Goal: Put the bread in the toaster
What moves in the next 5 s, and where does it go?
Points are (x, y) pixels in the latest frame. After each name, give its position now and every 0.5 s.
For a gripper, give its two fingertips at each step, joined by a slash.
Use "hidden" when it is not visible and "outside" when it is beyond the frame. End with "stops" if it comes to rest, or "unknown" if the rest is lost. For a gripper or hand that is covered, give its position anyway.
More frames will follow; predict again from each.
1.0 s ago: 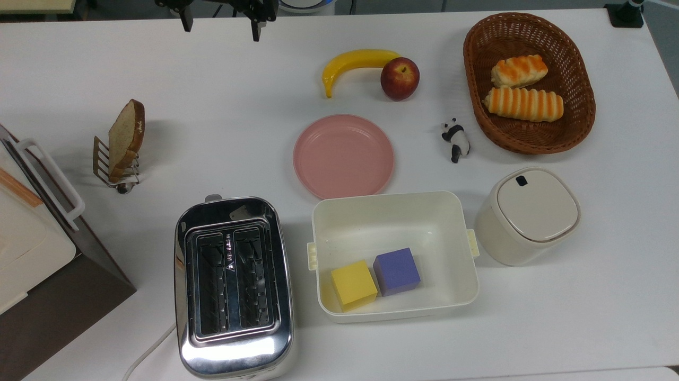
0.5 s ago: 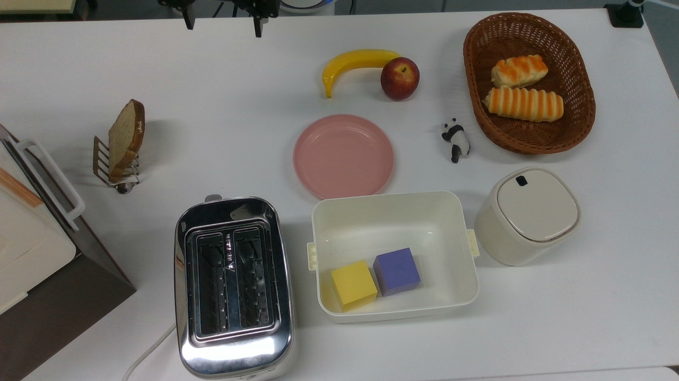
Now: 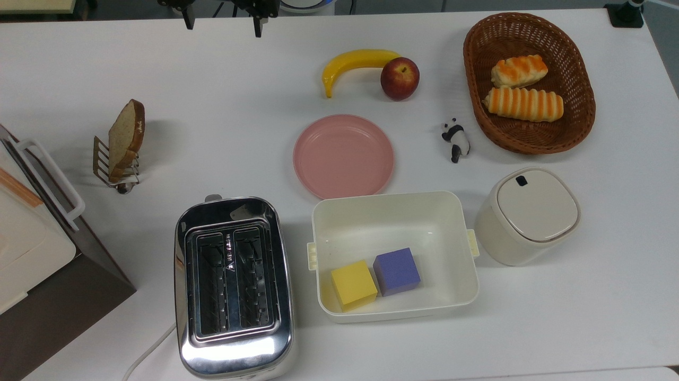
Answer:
slice of bread: (125, 140) (125, 140) (125, 140) (125, 140) (125, 140) (125, 140) (125, 140) (125, 140) (117, 140) (110, 137) (104, 138)
gripper: (195, 24)/(257, 31) (195, 26)/(257, 32) (189, 26)/(251, 30) (181, 29)/(243, 30) (141, 40)/(201, 38) (108, 72)/(164, 72) (100, 100)/(154, 100) (108, 113)/(155, 112) (105, 115)/(131, 114) (91, 107)/(113, 107) (97, 107)/(103, 107)

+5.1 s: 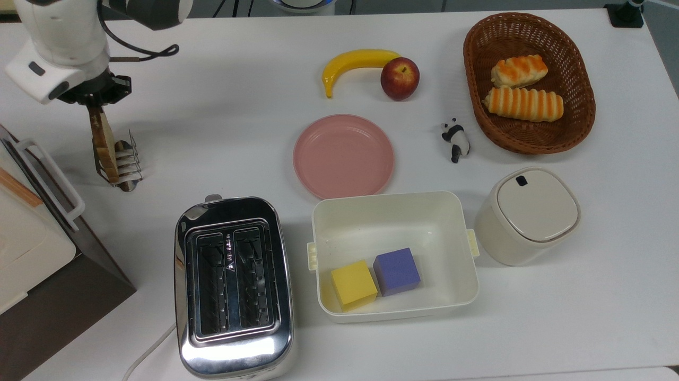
slice of bread: (103, 139) (106, 128) (126, 123) (137, 120) (156, 139) (192, 183) (233, 232) (241, 241) (237, 233) (238, 248) (242, 276)
gripper: (93, 106)/(100, 106) (96, 88)/(102, 88) (115, 77)/(122, 77) (132, 72)/(139, 72) (151, 86)/(158, 87) (191, 134)/(199, 134) (229, 183)/(237, 183) (234, 194)/(241, 194) (233, 184)/(240, 184) (215, 182)/(256, 181) (204, 173)/(259, 174)

